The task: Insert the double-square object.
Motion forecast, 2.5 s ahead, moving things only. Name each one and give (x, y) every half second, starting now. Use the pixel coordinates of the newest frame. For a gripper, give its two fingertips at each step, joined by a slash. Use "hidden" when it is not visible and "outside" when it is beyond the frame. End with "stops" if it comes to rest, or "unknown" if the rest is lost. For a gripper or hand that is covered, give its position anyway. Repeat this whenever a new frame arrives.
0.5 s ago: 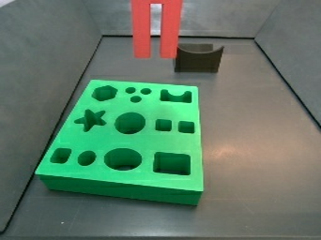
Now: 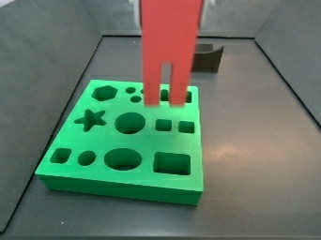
red double-square peg: (168, 46) (178, 65) (184, 78) (184, 80) (183, 87) (178, 102)
robot gripper: (140, 28)/(200, 29) (153, 47)/(210, 51) (160, 60)/(215, 67) (160, 62)/(215, 71) (159, 70)/(214, 80) (154, 89)/(206, 96)

